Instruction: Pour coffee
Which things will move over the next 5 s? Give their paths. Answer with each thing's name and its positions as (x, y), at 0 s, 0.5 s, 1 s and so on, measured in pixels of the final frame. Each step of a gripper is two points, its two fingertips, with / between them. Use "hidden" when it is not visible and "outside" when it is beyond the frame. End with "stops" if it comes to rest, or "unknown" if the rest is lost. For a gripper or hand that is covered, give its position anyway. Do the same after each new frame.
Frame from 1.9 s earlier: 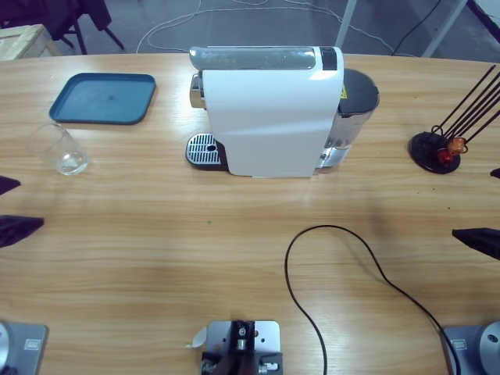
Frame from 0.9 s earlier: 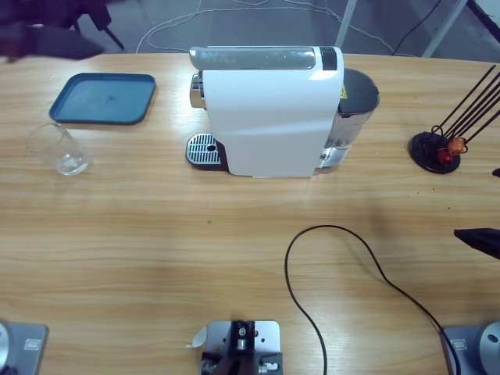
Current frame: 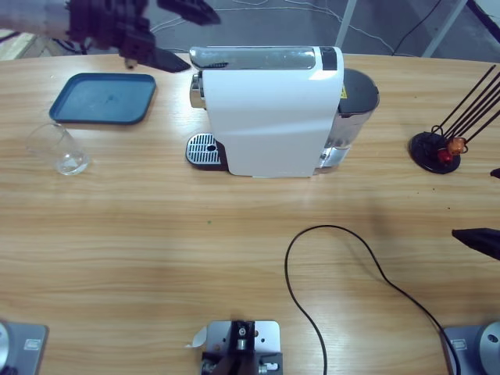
silver coffee machine lid: (252, 58) (253, 57) (259, 33) (305, 28) (314, 27) stops
black cable: (359, 288) (359, 288) (359, 288) (359, 288) (359, 288) (359, 288) (359, 288) (352, 290) (392, 331) (431, 359) (437, 363)
left gripper: (191, 66)/(220, 21) (200, 59)/(212, 38) (206, 6)/(214, 0) outside (154, 112)/(102, 65) (135, 103)/(81, 59) (138, 89)/(82, 46) (144, 87)/(88, 46) (147, 89)/(92, 49) (147, 90)/(92, 49) (154, 95)/(98, 55)
right gripper: (452, 232)/(490, 173) (446, 232)/(484, 174) (445, 232)/(484, 174) (462, 190)/(497, 140) (483, 125)/(498, 102) (456, 147)/(464, 143) (445, 148)/(454, 144) (439, 151)/(449, 147) (445, 153)/(452, 148) (440, 148)/(449, 144) (437, 149)/(448, 144)

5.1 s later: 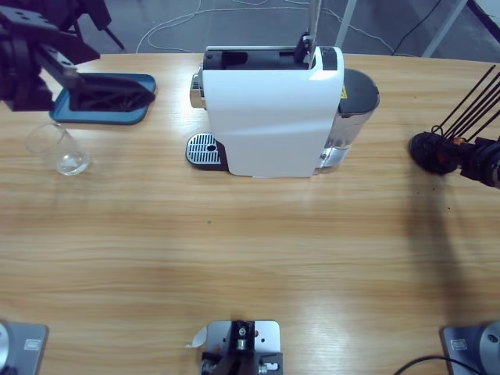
orange coffee capsule: (456, 146) (456, 145) (458, 142) (470, 130) hidden hidden hidden (202, 15) (221, 36) (223, 51) hidden
left gripper: (155, 97)/(100, 56) (165, 108)/(111, 65) (168, 110)/(114, 67) (169, 111)/(115, 68) (166, 111)/(112, 69) (150, 112)/(95, 69) (130, 121)/(75, 78) (125, 132)/(72, 93) (123, 132)/(70, 94) stops
right gripper: (437, 150)/(448, 144) (443, 148)/(451, 140) (448, 145)/(455, 136) (461, 133)/(467, 123) outside outside outside (204, 30)/(207, 14) (218, 57)/(223, 38) (224, 71)/(227, 52) (235, 61)/(230, 43)

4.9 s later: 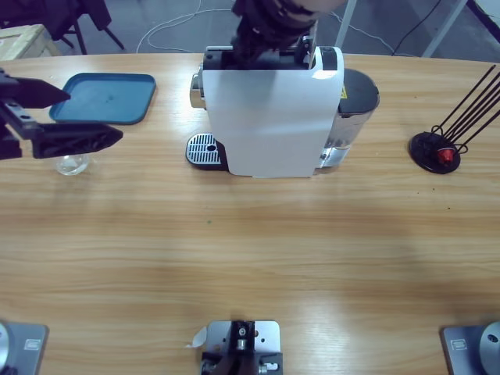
silver coffee machine lid: (314, 27) (314, 27) (314, 27) (310, 27) (287, 29) (267, 44) (252, 56) stops
left gripper: (123, 134)/(70, 97) (112, 127)/(60, 90) (102, 116)/(50, 78) (98, 99)/(44, 61) (89, 87)/(31, 53) (86, 86)/(29, 54) (82, 84)/(24, 54) (70, 85)/(13, 62) (52, 118)/(7, 107) (64, 125)/(29, 112) (76, 132)/(51, 118)
right gripper: (241, 66)/(238, 48) (208, 41)/(198, 19) (342, 48)/(363, 2) outside outside outside (228, 52)/(231, 38) (245, 72)/(249, 59) (294, 139)/(302, 131) (290, 155)/(298, 147) (286, 172)/(293, 164)

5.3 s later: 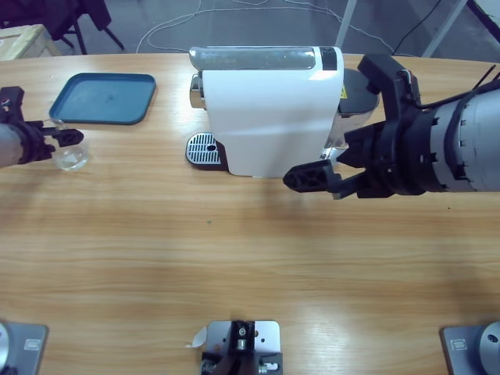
clear glass cup: (60, 145) (89, 137) (128, 114) (181, 126) (189, 128) (195, 130) stops
left gripper: (84, 137)/(64, 122) (114, 136)/(87, 115) (154, 125)/(131, 92) (202, 139)/(189, 106) (210, 140)/(197, 108) (211, 142)/(198, 109) (190, 148)/(172, 110) (168, 153)/(146, 112) (160, 154)/(135, 113) stops
right gripper: (284, 181)/(291, 173) (299, 182)/(317, 169) (379, 211)/(428, 176) (437, 250)/(478, 209) (426, 245)/(469, 205) (418, 241)/(462, 202) outside outside outside (327, 44)/(330, 38) (325, 41)/(329, 36)

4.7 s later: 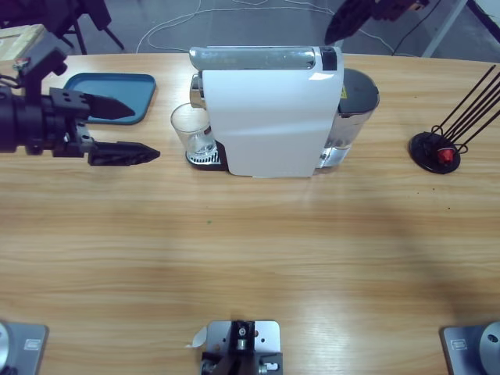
left gripper: (160, 154)/(135, 114) (161, 154)/(136, 115) (162, 155)/(136, 116) (162, 155)/(137, 116) (162, 155)/(137, 116) (162, 155)/(137, 116) (163, 156)/(138, 117) (165, 158)/(140, 119) (167, 160)/(142, 122) (161, 163)/(136, 125) (157, 160)/(129, 123)
right gripper: (327, 44)/(330, 38) (325, 40)/(328, 35) (323, 36)/(327, 31) (321, 32)/(325, 27) (312, 35)/(350, 26) (311, 36)/(370, 24) (330, 62)/(387, 44) (358, 131)/(407, 98) (383, 187)/(425, 143) (398, 193)/(437, 152) (401, 194)/(444, 153)

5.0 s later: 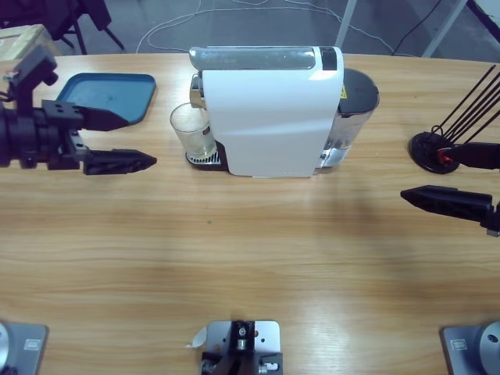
left gripper: (157, 160)/(129, 123) (157, 159)/(128, 124) (156, 158)/(127, 124) (155, 156)/(127, 124) (157, 160)/(129, 125) (144, 154)/(113, 116) (145, 156)/(127, 117) (182, 143)/(168, 106) (206, 133)/(192, 96) (207, 135)/(192, 99) (207, 137)/(192, 103)
right gripper: (401, 194)/(444, 153) (398, 193)/(441, 153) (396, 193)/(438, 153) (393, 193)/(435, 153) (396, 190)/(439, 151) (392, 186)/(435, 147) (389, 198)/(430, 155) (372, 207)/(410, 168) (362, 200)/(400, 163) stops

